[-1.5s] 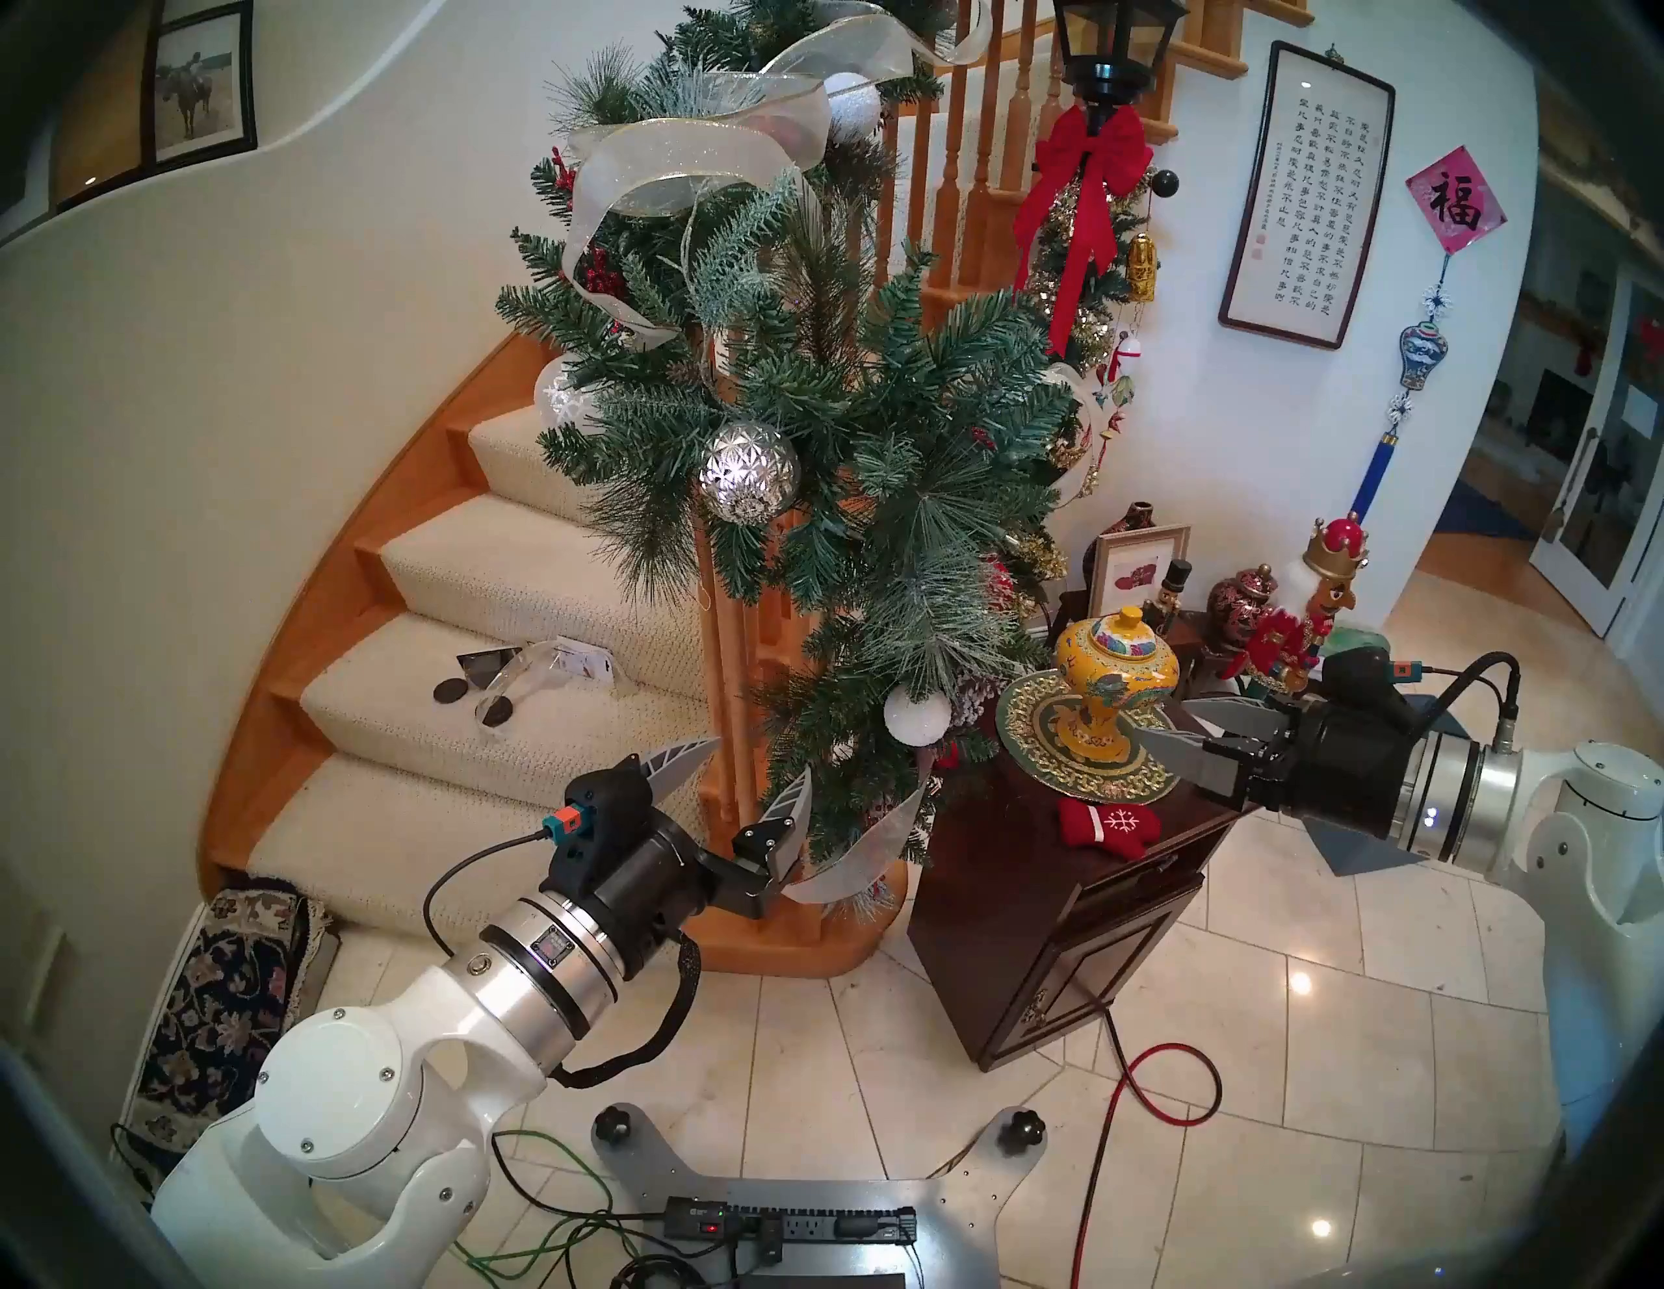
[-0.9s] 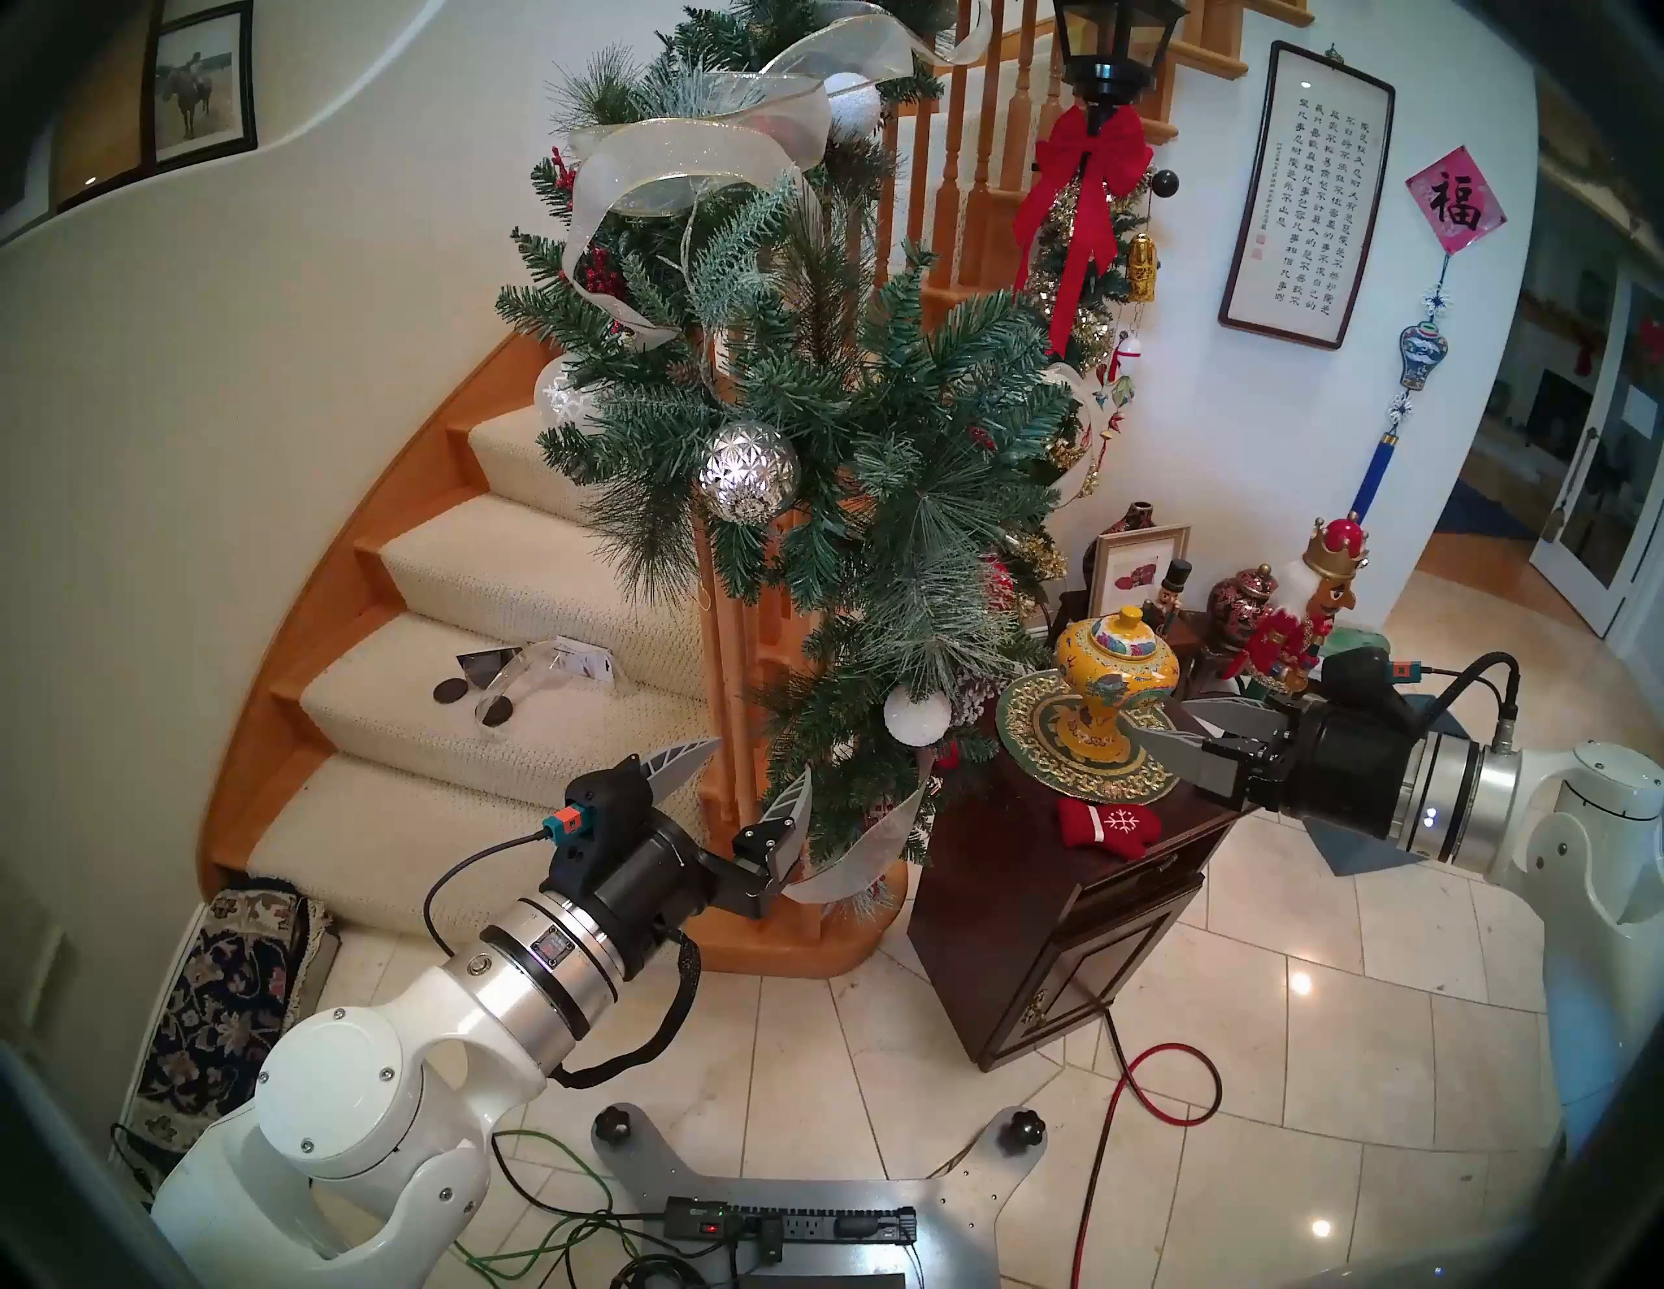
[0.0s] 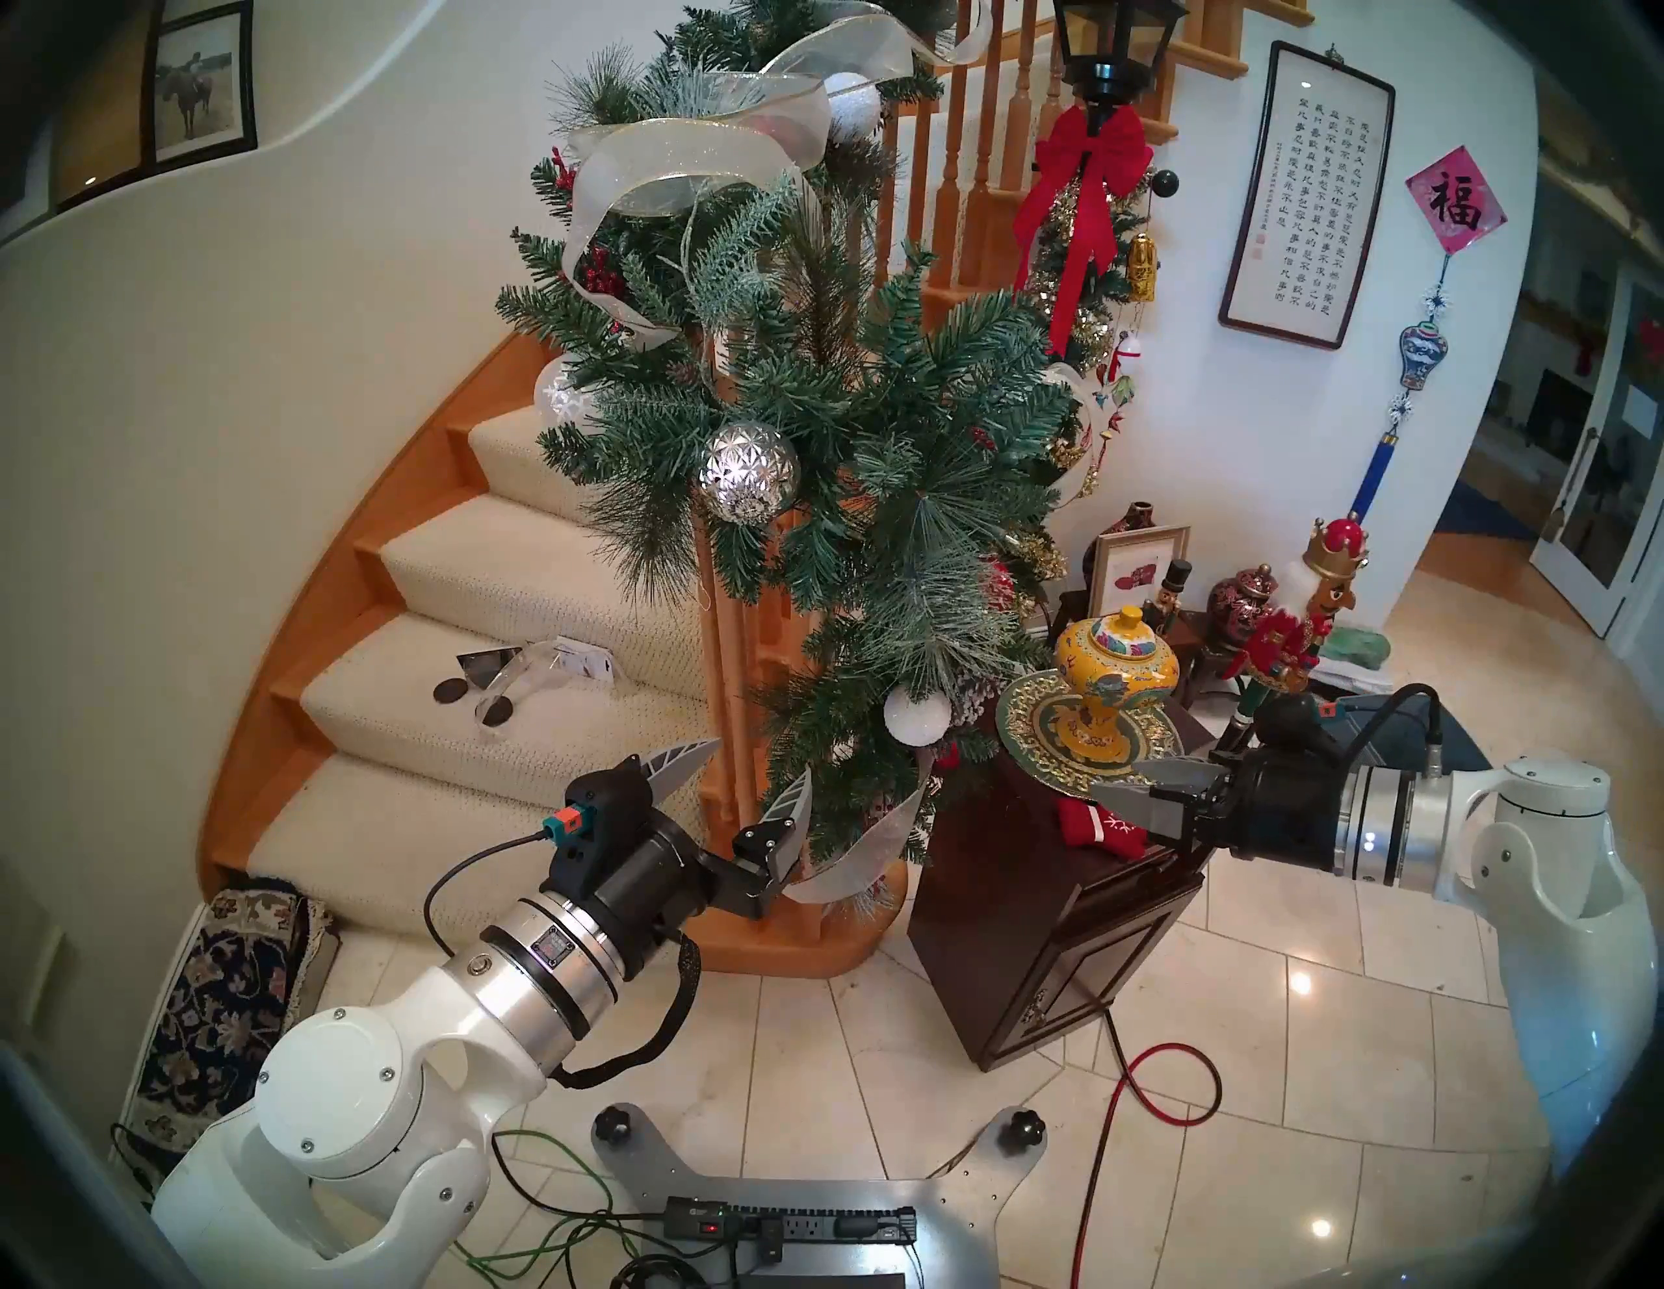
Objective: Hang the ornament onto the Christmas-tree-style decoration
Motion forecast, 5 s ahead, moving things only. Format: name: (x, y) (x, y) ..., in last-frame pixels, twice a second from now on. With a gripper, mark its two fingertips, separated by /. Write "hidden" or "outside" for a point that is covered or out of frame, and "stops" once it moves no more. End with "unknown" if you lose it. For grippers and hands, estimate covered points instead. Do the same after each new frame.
robot's right gripper: (1177, 777)/(1141, 800) (1145, 803)/(1108, 819) (1157, 812)/(1112, 826) (1181, 803)/(1129, 814) (1196, 819)/(1142, 828) (1202, 822)/(1146, 831) (1201, 822)/(1145, 831) (1201, 829)/(1145, 837) (1204, 831)/(1148, 840) (1200, 832)/(1145, 841) (1187, 843)/(1131, 850)

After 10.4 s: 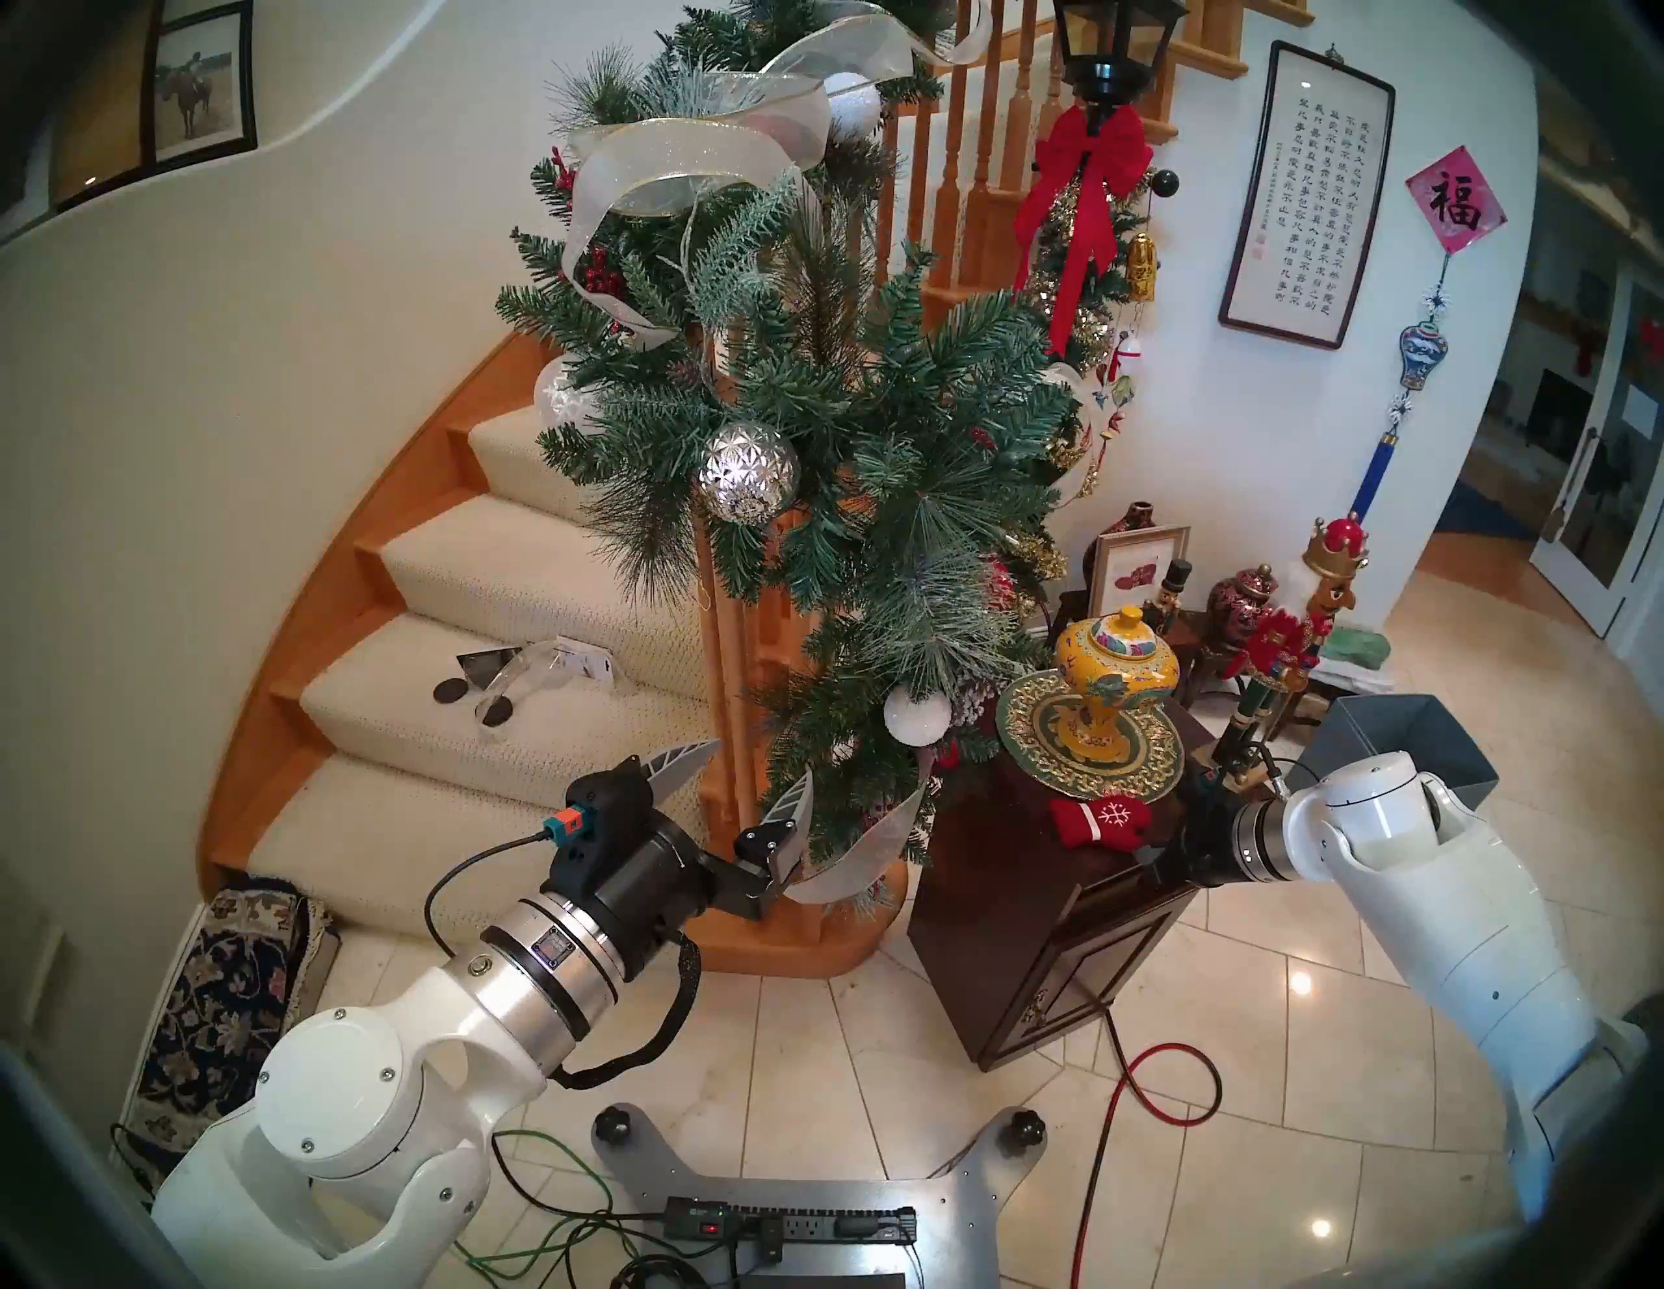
robot's right gripper: (1163, 851)/(1155, 855) (1168, 855)/(1160, 859) (1189, 840)/(1142, 864) (1183, 845)/(1139, 871) (1178, 838)/(1135, 865) (1168, 816)/(1127, 843) (1164, 816)/(1123, 845) (1164, 820)/(1123, 852) (1162, 826)/(1120, 857) (1151, 835)/(1122, 856) (1145, 840)/(1131, 849)

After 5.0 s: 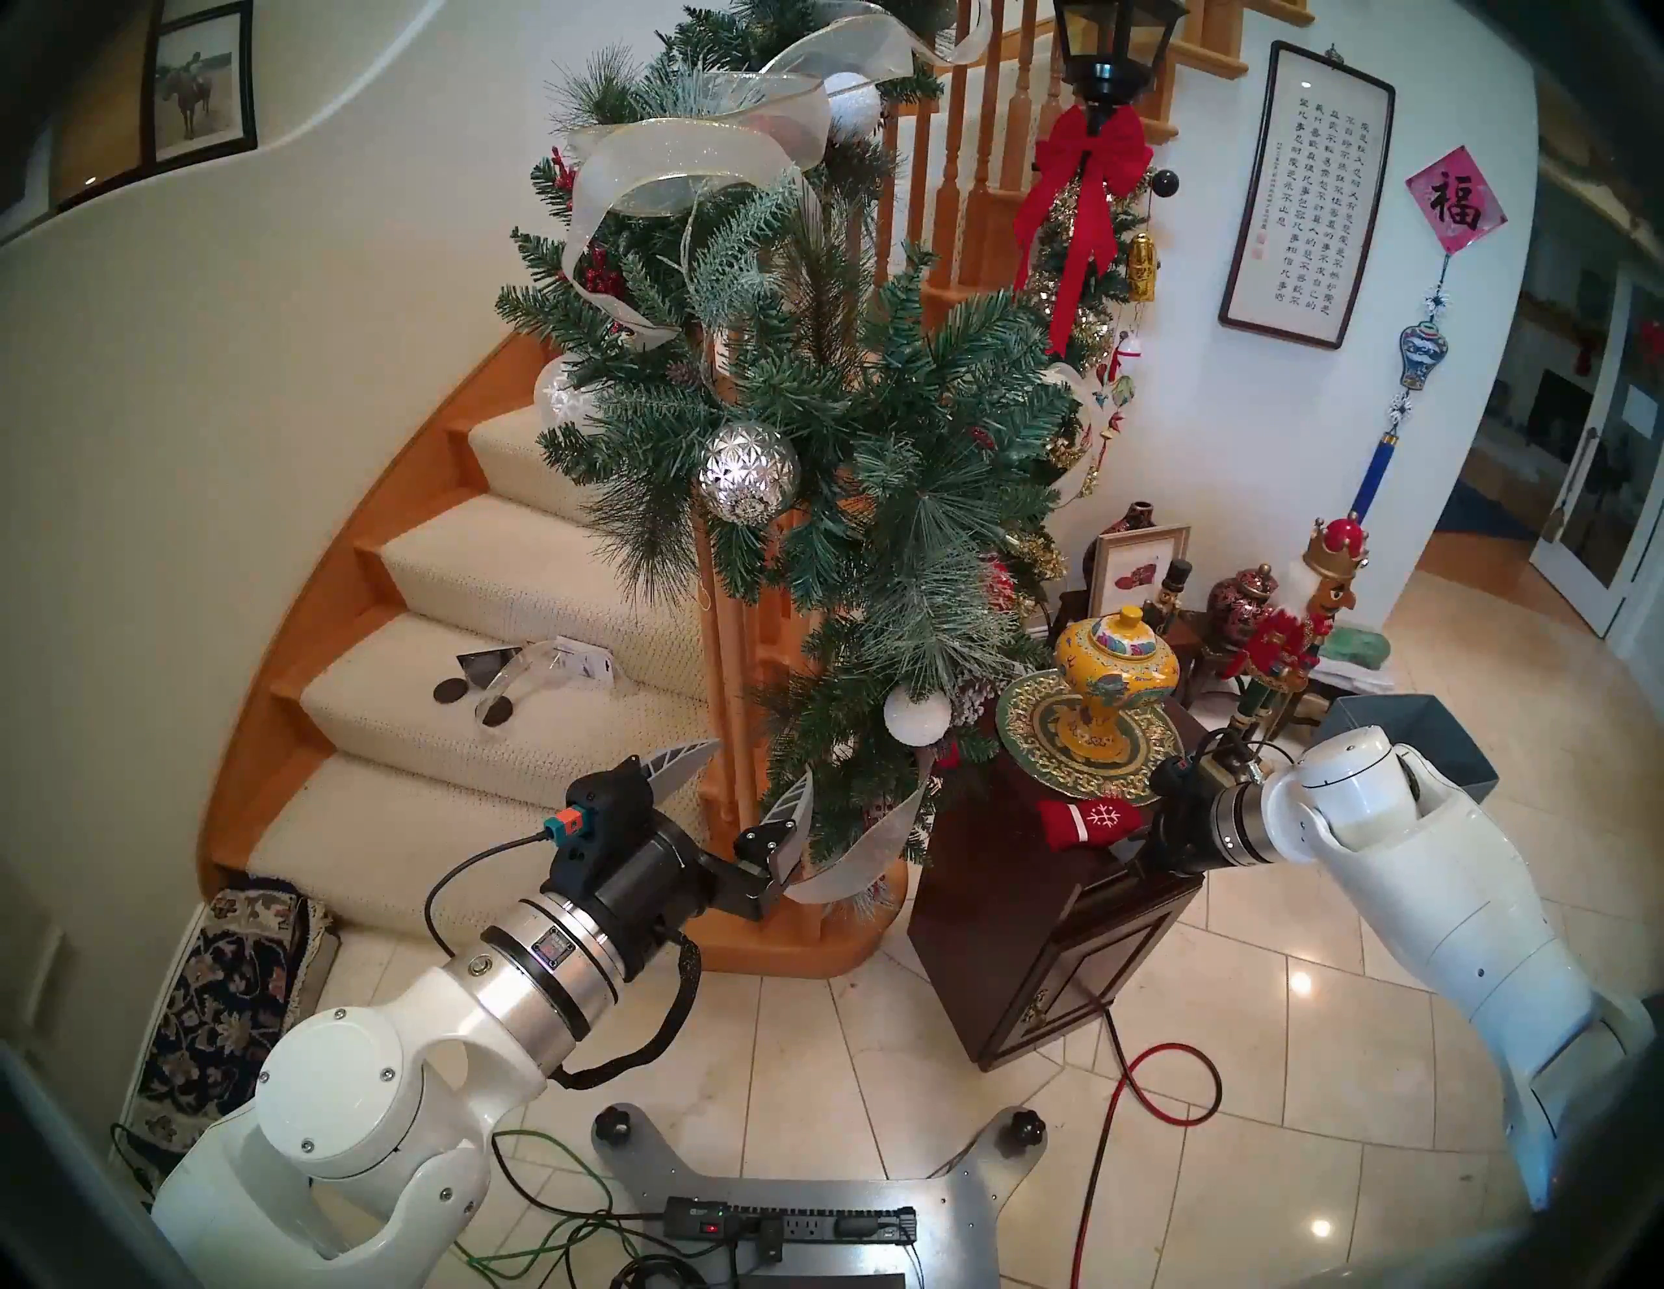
red knitted mitten ornament: (1092, 821) (1095, 821) (1100, 813) (1128, 813) (1147, 798) (1161, 789) (1175, 780) (1182, 770) (1180, 760) (1178, 747) (1178, 728)
robot's left gripper: (684, 772)/(775, 809) (684, 772)/(775, 809) (684, 772)/(775, 809) (684, 772)/(775, 809) (684, 772)/(775, 809) (684, 772)/(775, 809) (684, 772)/(775, 809) (685, 773)/(775, 809) (729, 800)/(814, 835) (797, 828)/(879, 867) (824, 815)/(896, 829)
robot's right gripper: (1145, 840)/(1131, 849) (1141, 846)/(1140, 846) (1153, 833)/(1152, 834) (1184, 836)/(1183, 837) (1209, 825)/(1207, 825) (1231, 816)/(1230, 817) (1259, 808)/(1258, 808) (1254, 819)/(1252, 820) (1255, 813)/(1254, 814) (1260, 796)/(1259, 797) (1260, 783)/(1260, 783)

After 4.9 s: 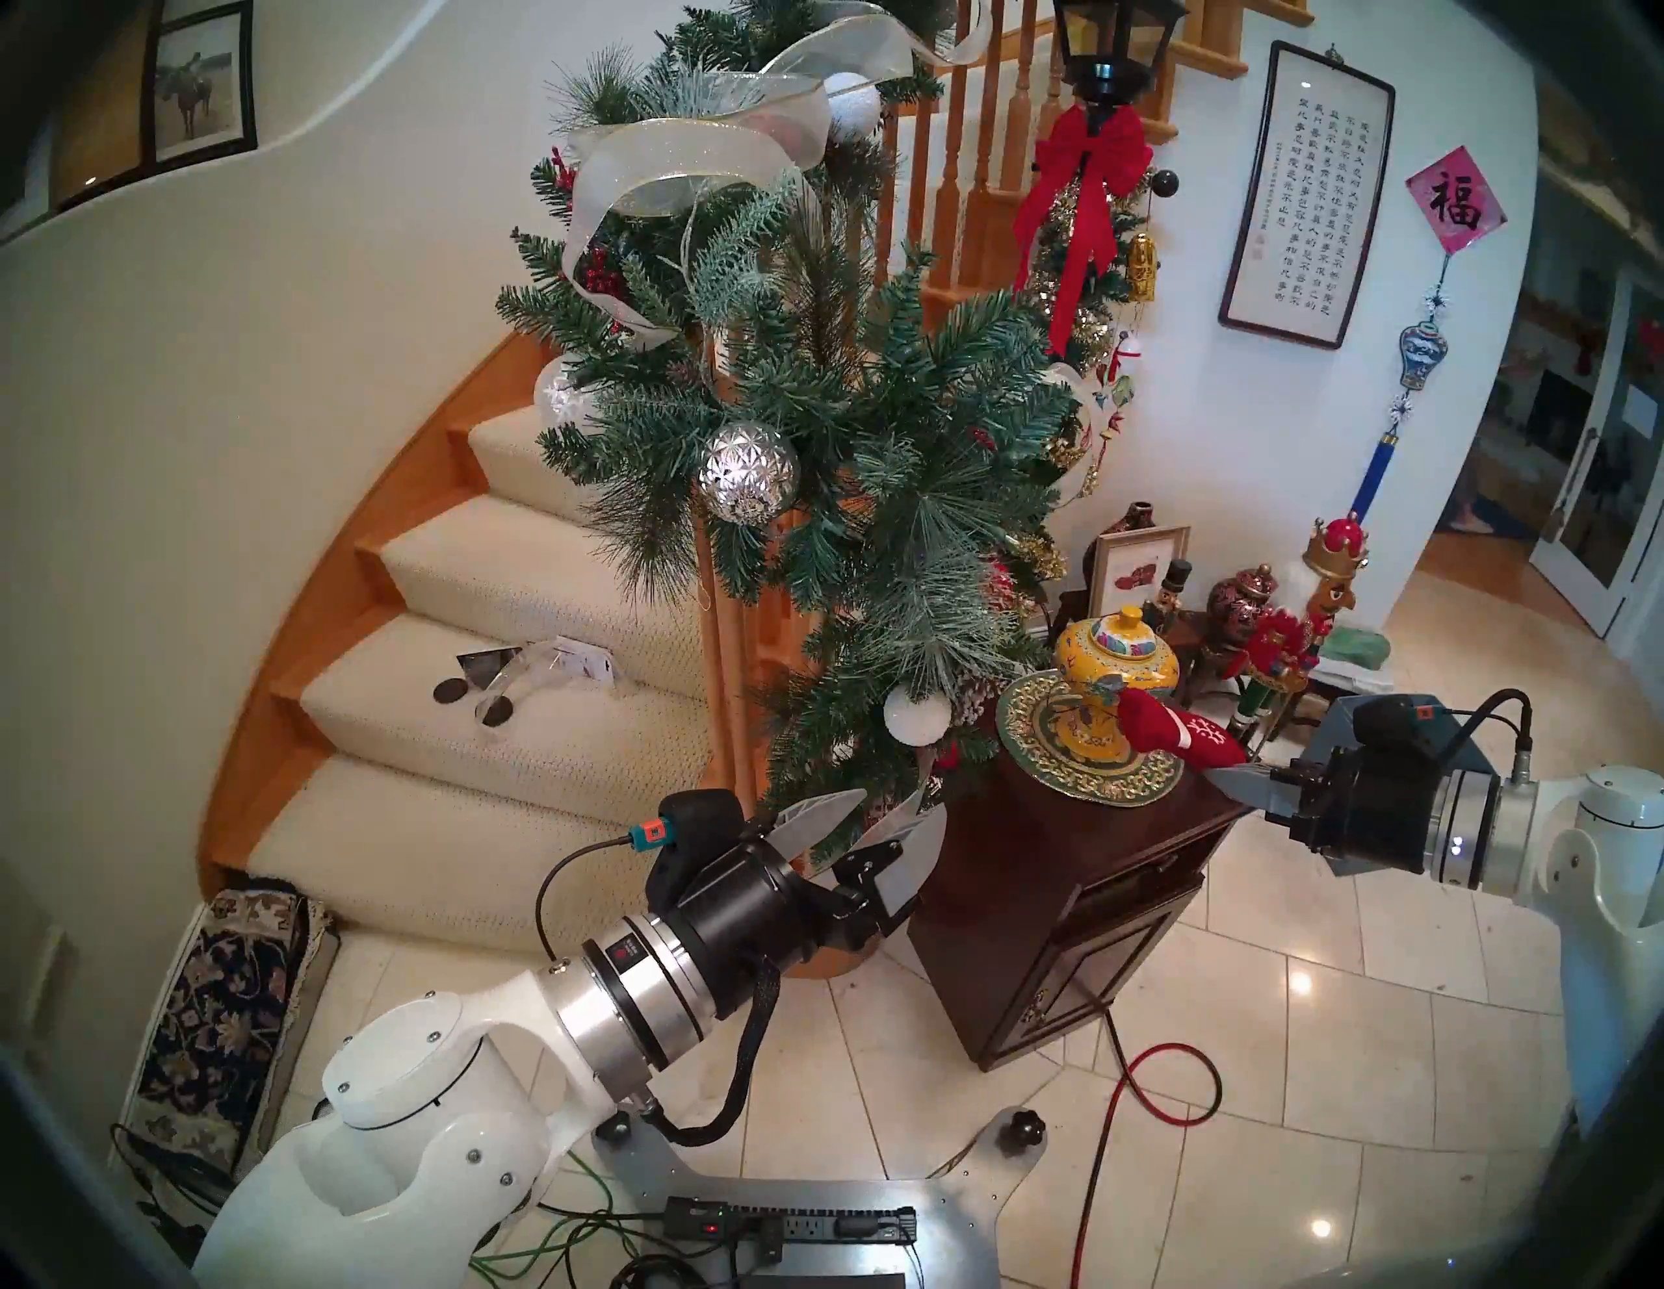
red knitted mitten ornament: (1178, 730) (1178, 717) (1160, 709) (1139, 712) (1127, 707) (1116, 703) (1112, 700) (1120, 695) (1124, 696) (1117, 699) (1108, 700)
robot's left gripper: (820, 820)/(895, 840) (843, 809)/(914, 814) (852, 797)/(925, 799) (883, 775)/(959, 780) (920, 770)/(999, 779) (948, 759)/(1028, 765) (973, 747)/(1054, 749) (977, 744)/(1057, 742) (991, 740)/(1071, 735) (997, 735)/(1077, 726) (1003, 733)/(1085, 724)
robot's right gripper: (1260, 784)/(1259, 785) (1255, 776)/(1255, 777) (1238, 771)/(1237, 771) (1214, 772)/(1213, 773) (1203, 767)/(1202, 767) (1199, 761)/(1197, 761) (1189, 762)/(1188, 763) (1209, 760)/(1208, 760) (1212, 766)/(1210, 767) (1204, 770)/(1203, 770) (1198, 767)/(1197, 768)

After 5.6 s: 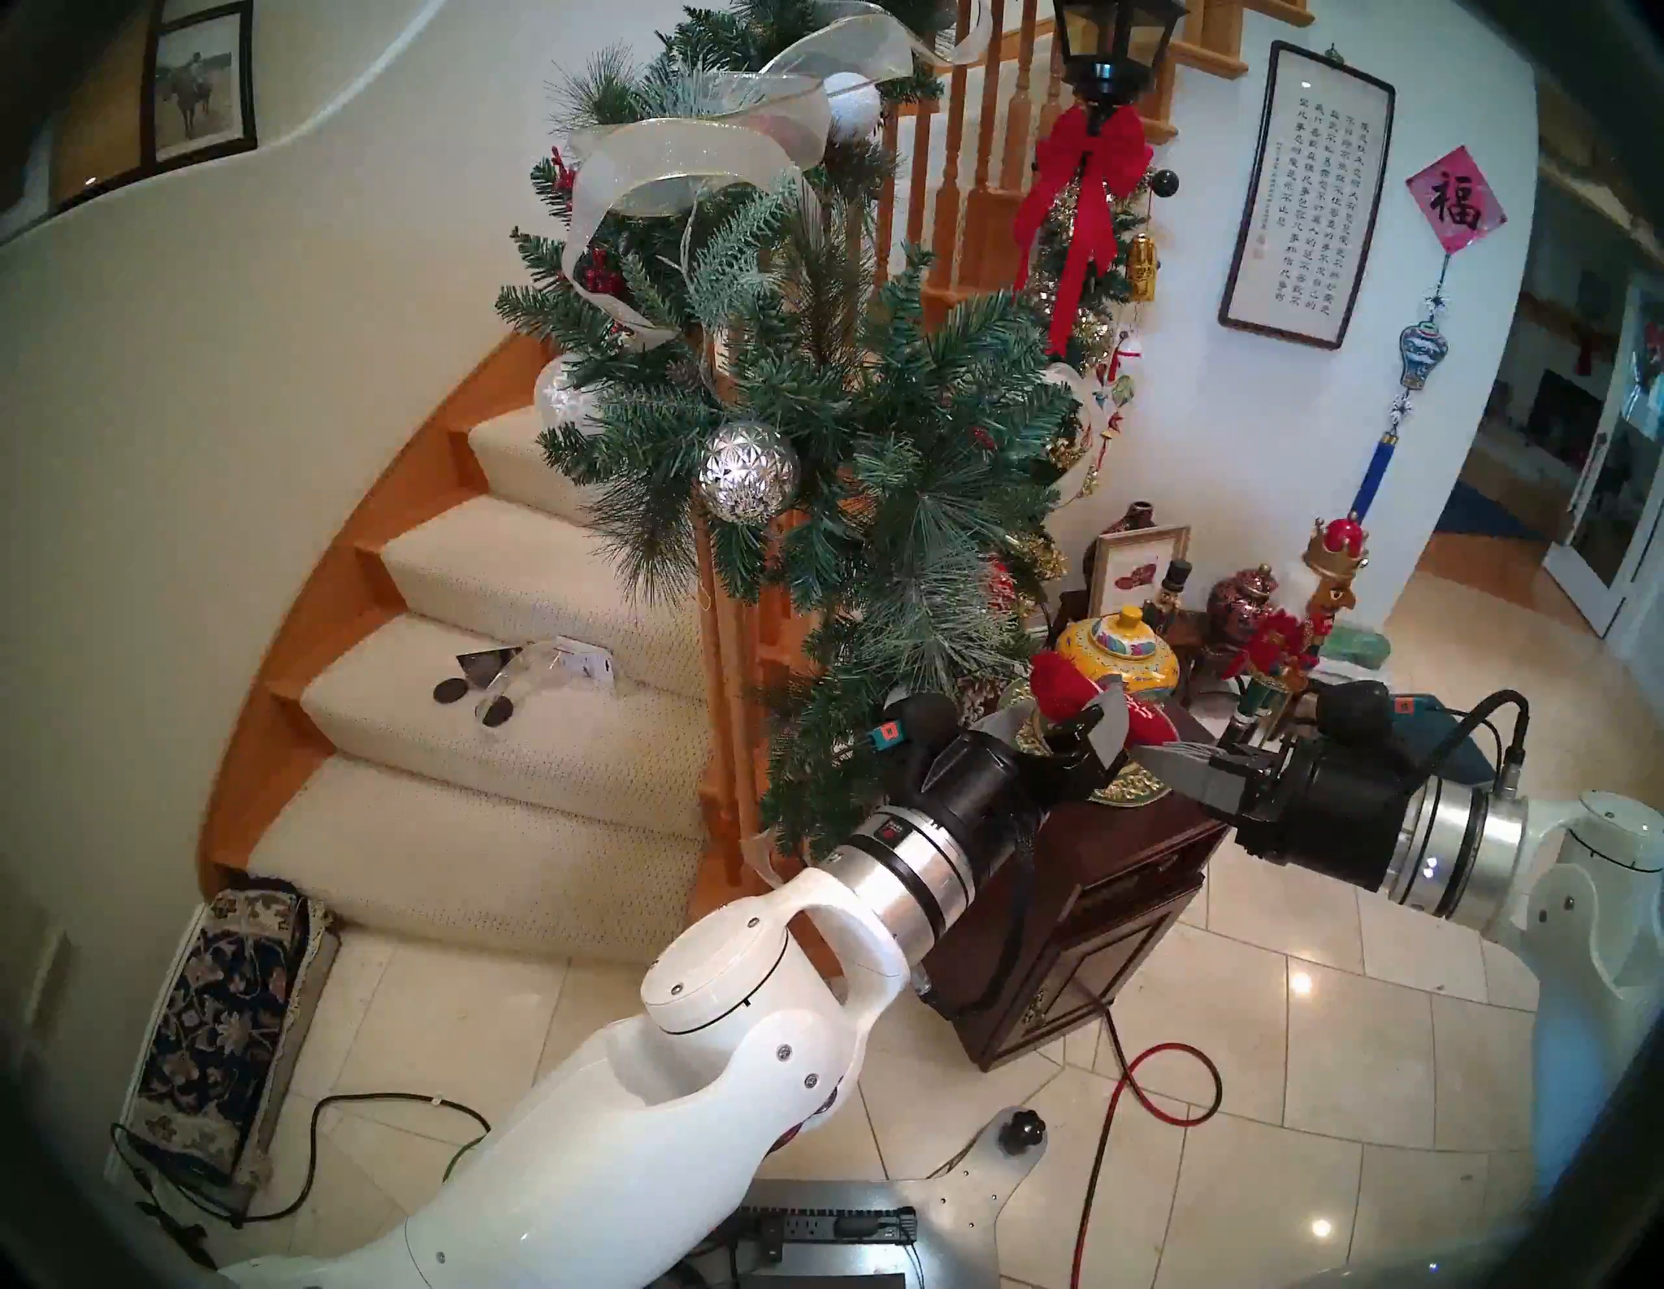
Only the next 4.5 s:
red knitted mitten ornament: (1097, 702) (1093, 703) (1089, 703) (1084, 704) (1064, 717) (1044, 730) (1028, 736) (1018, 711) (1015, 652) (1014, 621)
robot's left gripper: (1005, 730)/(1088, 719) (1026, 731)/(1087, 724) (1050, 728)/(1066, 726) (1037, 722)/(1042, 722) (1040, 743)/(1045, 743) (1006, 749)/(1010, 750) (972, 748)/(976, 751) (963, 705)/(967, 708) (965, 641)/(969, 644) (964, 601)/(968, 603)
robot's right gripper: (1191, 768)/(1190, 769) (1190, 767)/(1189, 768) (1192, 766)/(1191, 766) (1212, 758)/(1179, 784) (1215, 792)/(1184, 813) (1197, 834)/(1165, 856) (1176, 858)/(1142, 884) (1175, 848)/(1139, 876) stops

